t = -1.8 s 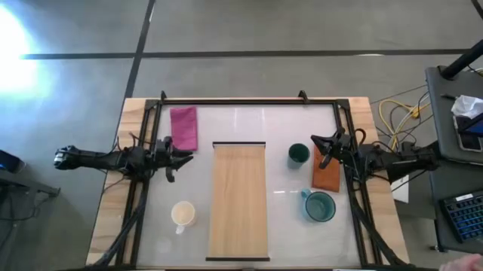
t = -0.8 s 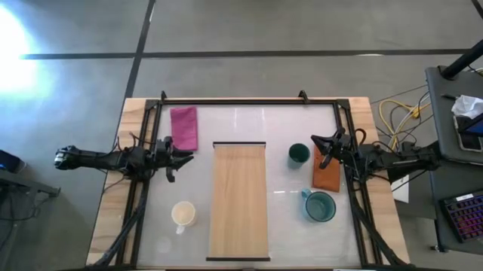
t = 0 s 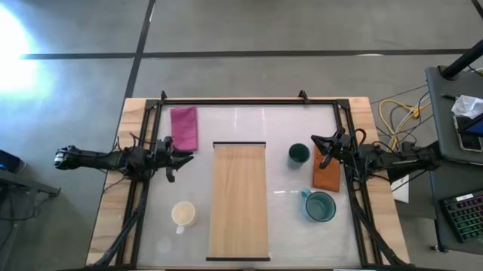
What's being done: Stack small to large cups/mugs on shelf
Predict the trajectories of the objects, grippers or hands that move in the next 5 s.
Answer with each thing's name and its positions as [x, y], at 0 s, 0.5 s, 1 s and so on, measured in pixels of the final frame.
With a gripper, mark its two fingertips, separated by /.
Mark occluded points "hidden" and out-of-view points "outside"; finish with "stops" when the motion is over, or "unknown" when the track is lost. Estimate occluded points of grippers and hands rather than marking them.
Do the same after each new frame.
small white mug: [183, 215] [183, 215] [183, 215] [183, 215] [183, 215] [183, 215] [183, 215] [183, 215] [184, 215] [187, 198] [189, 175]
robot's left gripper: [193, 155]/[194, 158] [193, 154]/[194, 157] [160, 116]/[160, 117] [170, 116]/[172, 119] [174, 163]/[175, 166] [173, 191]/[172, 194] [178, 203]/[178, 207] [180, 202]/[182, 206] [180, 199]/[183, 206] [182, 201]/[182, 202] [191, 161]/[191, 161]
robot's right gripper: [311, 136]/[311, 136] [347, 117]/[347, 117] [352, 109]/[352, 109] [366, 81]/[366, 81] [343, 89]/[343, 89] [322, 104]/[322, 104] [317, 106]/[317, 106] [319, 103]/[319, 103] [319, 103]/[319, 103] [319, 103]/[319, 103] [314, 106]/[314, 106]

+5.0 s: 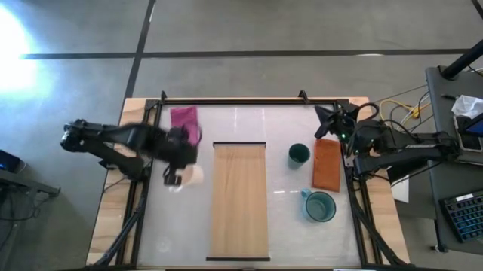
small white mug: [189, 175] [222, 156] [234, 162] [237, 166] [240, 166] stops
robot's left gripper: [191, 161]/[191, 161] [227, 141]/[227, 141] [241, 150]/[241, 150] [240, 155]/[240, 155] [246, 152]/[243, 157] [247, 142]/[244, 148] [222, 147]/[221, 153] [219, 166]/[219, 170] [233, 192]/[233, 192] [236, 180]/[236, 180] [230, 173]/[230, 173]
robot's right gripper: [314, 106]/[314, 106] [297, 125]/[297, 125] [278, 134]/[278, 134] [267, 156]/[267, 156] [267, 156]/[267, 156] [269, 157]/[269, 157] [265, 153]/[265, 153] [265, 141]/[265, 141] [259, 142]/[259, 142] [253, 145]/[253, 145] [255, 151]/[255, 151]

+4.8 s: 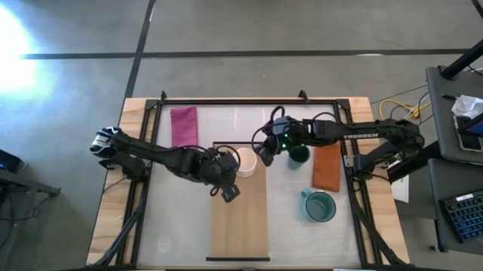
robot's left gripper: [234, 175]/[234, 175] [228, 170]/[228, 170] [227, 171]/[227, 171] [219, 165]/[222, 170] [215, 162]/[218, 168] [212, 159]/[215, 165] [212, 157]/[215, 163] [212, 157]/[215, 163] [213, 157]/[215, 164] [209, 157]/[212, 163] [207, 161]/[210, 166]
robot's right gripper: [254, 150]/[254, 150] [254, 154]/[254, 154] [263, 152]/[263, 152] [302, 146]/[305, 143] [308, 148]/[312, 145] [319, 163]/[324, 159] [328, 187]/[332, 182] [324, 196]/[327, 191] [322, 200]/[325, 196] [323, 199]/[323, 198] [307, 193]/[307, 193]

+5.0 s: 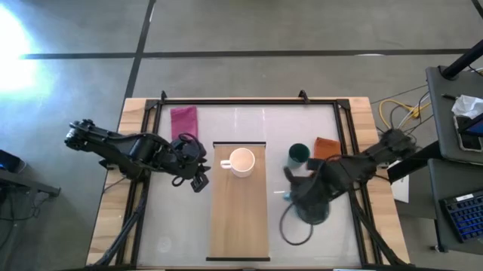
large teal mug: [310, 209] [277, 200] [259, 198] [251, 198] [246, 199] [246, 199] [245, 198] [240, 195] [237, 193] [240, 193] [241, 192]
robot's left gripper: [207, 161]/[210, 166] [205, 168]/[208, 173] [219, 180]/[222, 186] [214, 188]/[218, 193] [208, 187]/[211, 192] [209, 184]/[212, 189] [210, 184]/[214, 189] [210, 185]/[214, 190] [208, 194]/[212, 199] [218, 204]/[221, 210] [217, 196]/[221, 201]
robot's right gripper: [307, 193]/[307, 193] [265, 180]/[265, 180] [249, 182]/[249, 182] [242, 189]/[241, 186] [251, 183]/[250, 178] [273, 185]/[273, 185] [269, 208]/[269, 208] [258, 202]/[258, 202] [262, 200]/[262, 200] [260, 192]/[260, 192] [263, 194]/[263, 194]

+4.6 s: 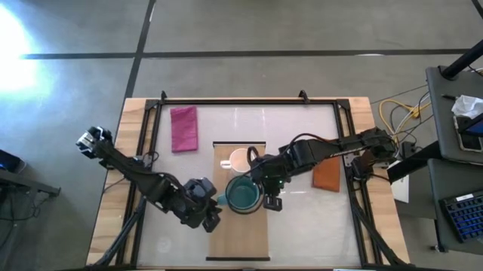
dark green cup: hidden hidden [298, 156] [298, 156] [300, 161] [297, 176] [273, 215] [247, 236] stops
robot's left gripper: [218, 205]/[222, 210] [216, 196]/[219, 201] [210, 181]/[213, 186] [203, 174]/[208, 180] [198, 169]/[203, 175] [196, 168]/[202, 174] [195, 173]/[200, 180] [192, 191]/[195, 199] [203, 227]/[204, 236] [222, 232]/[223, 241] [230, 229]/[231, 238]
robot's right gripper: [260, 193]/[260, 193] [269, 193]/[269, 193] [298, 148]/[298, 147] [303, 148]/[306, 144] [301, 151]/[302, 150] [304, 166]/[304, 166] [277, 201]/[277, 201] [252, 222]/[252, 222] [249, 224]/[249, 224] [249, 227]/[249, 227] [246, 223]/[246, 222]

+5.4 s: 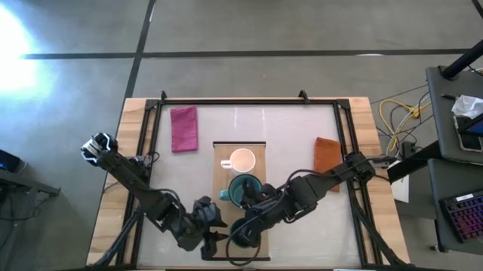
robot's left gripper: [229, 227]/[230, 236] [222, 221]/[224, 230] [211, 205]/[210, 214] [200, 194]/[190, 204] [194, 139]/[192, 147] [183, 140]/[182, 147] [181, 144]/[181, 150] [187, 148]/[188, 155] [190, 151]/[191, 158] stops
robot's right gripper: [244, 221]/[245, 218] [250, 219]/[252, 215] [271, 177]/[272, 174] [273, 216]/[271, 211] [309, 147]/[307, 144] [308, 155]/[307, 153] [308, 156]/[308, 154] [304, 161]/[304, 159] stops

